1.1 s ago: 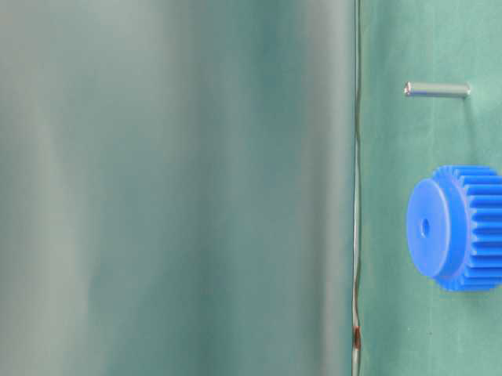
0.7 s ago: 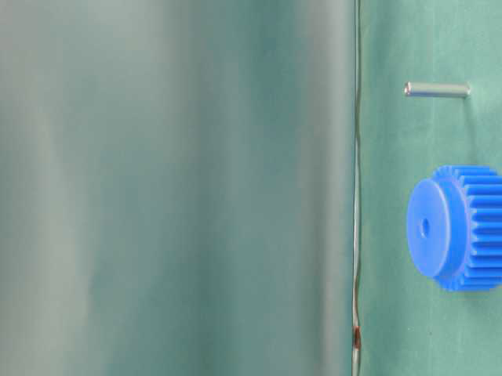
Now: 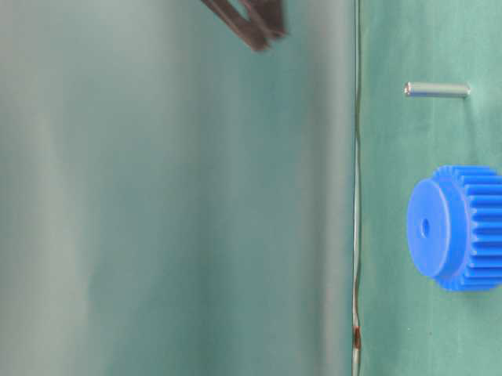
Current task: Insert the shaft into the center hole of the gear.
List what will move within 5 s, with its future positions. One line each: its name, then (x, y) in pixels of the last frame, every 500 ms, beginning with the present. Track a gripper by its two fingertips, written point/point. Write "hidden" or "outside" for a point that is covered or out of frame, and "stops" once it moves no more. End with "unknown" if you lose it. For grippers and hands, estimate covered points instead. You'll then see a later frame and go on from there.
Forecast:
silver metal shaft: (438, 90) (438, 90) (438, 90) (435, 90) (423, 87) (351, 93) (343, 155) (343, 210) (375, 222) (392, 226) (367, 230)
black robot gripper: (281, 36)/(263, 49) (395, 85)/(366, 85) (434, 99)/(399, 97) (420, 96)/(410, 96) (407, 94)/(399, 95) (336, 99)/(329, 99) (327, 161)/(320, 160) (328, 218)/(322, 216) (358, 230)/(352, 228) (375, 235)/(369, 232) (350, 240)/(345, 237)

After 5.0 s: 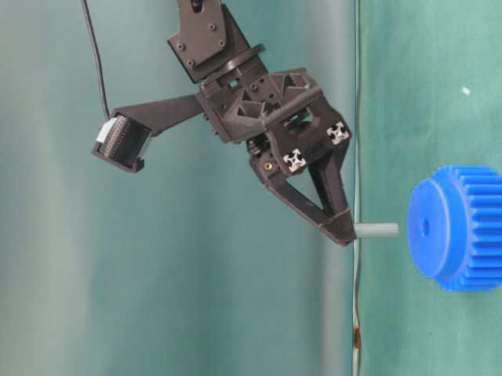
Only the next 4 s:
silver metal shaft: (366, 230) (398, 242) (396, 233) (387, 223) (390, 228) (418, 229) (446, 230) stops
black robot gripper: (349, 240)/(344, 237) (383, 260)/(377, 255) (382, 252)/(377, 248) (372, 236)/(367, 232) (373, 241)/(368, 237) (399, 242)/(393, 238) (424, 244)/(418, 240) (420, 246)/(413, 237) (416, 249)/(408, 235)

